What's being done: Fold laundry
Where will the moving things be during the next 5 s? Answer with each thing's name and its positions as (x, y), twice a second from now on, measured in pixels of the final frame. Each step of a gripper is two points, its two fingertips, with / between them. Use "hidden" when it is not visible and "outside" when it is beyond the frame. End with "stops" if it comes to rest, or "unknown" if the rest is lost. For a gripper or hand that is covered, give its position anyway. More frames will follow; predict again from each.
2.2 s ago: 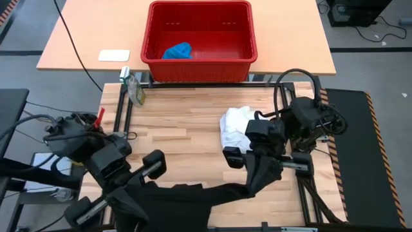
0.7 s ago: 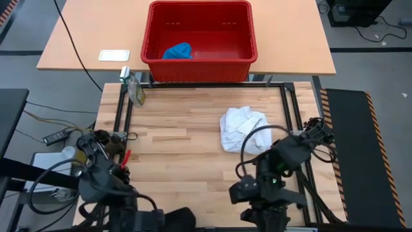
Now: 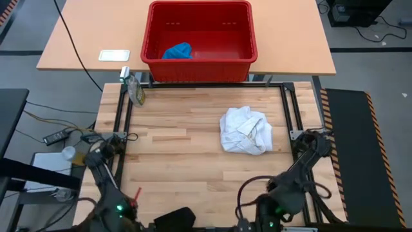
black T-shirt: (175, 220) (184, 228) (185, 208) (182, 164) (180, 141) (177, 138) (175, 141) (175, 144) (177, 151) (177, 157) (178, 168)
robot's left gripper: outside outside (152, 206)/(152, 206) (157, 123)/(157, 123) (157, 94)/(157, 94) (161, 95)/(161, 95) (154, 123)/(154, 123) (162, 143)/(162, 143) (165, 171)/(165, 172) (164, 181)/(163, 191) (163, 188)/(164, 198)
robot's right gripper: outside outside (250, 198)/(250, 198) (228, 119)/(228, 118) (220, 98)/(221, 98) (218, 100)/(219, 100) (214, 121)/(214, 121) (216, 143)/(216, 142) (223, 167)/(223, 164) (230, 168)/(229, 159) (223, 160)/(222, 151)

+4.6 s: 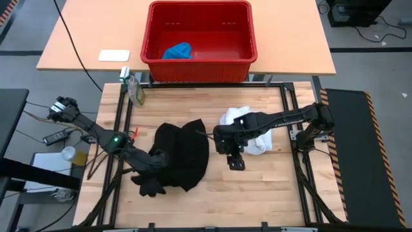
black T-shirt: (176, 158) (178, 171) (178, 174) (178, 174) (178, 174) (178, 174) (179, 171) (180, 167) (182, 164) (183, 161) (185, 157)
robot's left gripper: (166, 184)/(165, 194) (160, 182)/(163, 192) (152, 169)/(157, 178) (155, 148)/(161, 154) (154, 150)/(159, 154) (150, 142)/(156, 145) (153, 142)/(158, 145) (153, 141)/(153, 141) (141, 138)/(141, 138) (143, 132)/(145, 133) (163, 136)/(168, 142)
robot's right gripper: (229, 165)/(227, 156) (223, 159)/(221, 150) (215, 155)/(214, 146) (205, 141)/(207, 135) (199, 132)/(202, 127) (194, 133)/(198, 129) (191, 138)/(194, 136) (194, 129)/(195, 129) (218, 120)/(218, 120) (213, 114)/(215, 111) (211, 121)/(213, 115)

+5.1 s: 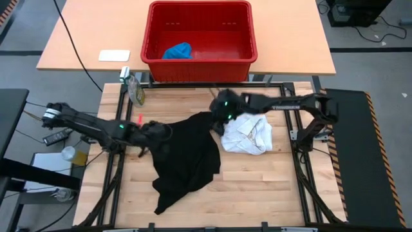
robot's left gripper: (165, 140)/(170, 146) (154, 139)/(159, 144) (174, 163)/(176, 169) (171, 176)/(174, 185) (172, 172)/(172, 172) (174, 163)/(176, 167) (175, 170)/(179, 182) (173, 172)/(174, 176) (175, 186)/(175, 187) (170, 156)/(170, 157) (169, 120)/(169, 120)
robot's right gripper: (206, 129)/(207, 123) (203, 140)/(206, 135) (199, 127)/(201, 123) (204, 143)/(206, 138) (208, 156)/(208, 150) (208, 157)/(208, 151) (204, 157)/(204, 151) (204, 157)/(204, 150) (206, 159)/(205, 153) (220, 173)/(217, 167) (206, 162)/(205, 156)

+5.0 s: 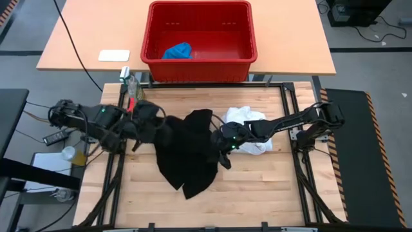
robot's left gripper: (169, 120)/(169, 120) (173, 113)/(174, 113) (183, 156)/(183, 156) (189, 179)/(190, 182) (171, 161)/(170, 172) (177, 166)/(173, 172) (177, 167)/(176, 168) (165, 158)/(164, 161) (171, 152)/(164, 162) (173, 145)/(173, 145) (193, 124)/(193, 124)
robot's right gripper: (206, 162)/(205, 156) (193, 154)/(194, 149) (193, 144)/(195, 140) (219, 162)/(218, 157) (218, 160)/(217, 154) (208, 162)/(210, 158) (209, 172)/(210, 167) (210, 170)/(211, 166) (208, 165)/(209, 161) (208, 163)/(209, 159) (203, 150)/(203, 144)

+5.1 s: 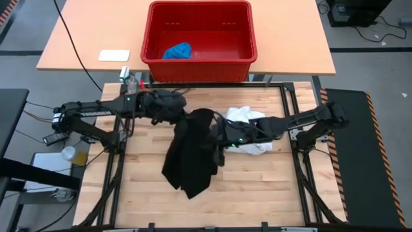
black T-shirt: (193, 153) (195, 151) (195, 151) (200, 155) (212, 158) (215, 157) (215, 157) (215, 160) (211, 176) (206, 191) (206, 191)
robot's left gripper: (196, 120)/(196, 120) (200, 106)/(200, 106) (201, 104)/(201, 104) (192, 119)/(192, 119) (205, 131)/(205, 139) (198, 159)/(198, 167) (195, 149)/(196, 157) (193, 162)/(193, 162) (183, 185)/(183, 185) (160, 162)/(161, 165) (173, 152)/(176, 160)
robot's right gripper: (201, 148)/(202, 142) (204, 136)/(207, 129) (198, 128)/(206, 121) (222, 148)/(222, 148) (248, 133)/(249, 132) (251, 125)/(254, 122) (246, 131)/(248, 128) (254, 159)/(252, 156) (255, 158)/(252, 155) (237, 150)/(237, 146) (225, 157)/(226, 151)

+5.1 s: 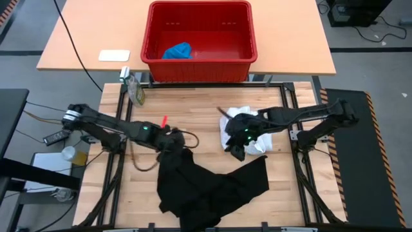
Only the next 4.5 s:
black T-shirt: (206, 191) (206, 191) (206, 191) (203, 187) (200, 175) (200, 175) (202, 171) (196, 163) (190, 155) (189, 153)
robot's left gripper: (176, 146)/(179, 155) (184, 147)/(187, 155) (180, 150)/(180, 150) (165, 136)/(165, 136) (162, 126)/(162, 126) (163, 125)/(163, 125) (174, 111)/(175, 111) (171, 97)/(171, 97) (161, 88)/(161, 88) (161, 86)/(161, 86)
robot's right gripper: (225, 153)/(226, 147) (232, 138)/(234, 132) (233, 141)/(234, 135) (213, 153)/(213, 146) (203, 150)/(204, 142) (194, 151)/(196, 143) (191, 142)/(193, 135) (201, 164)/(200, 157) (209, 157)/(210, 150) (206, 150)/(208, 142)

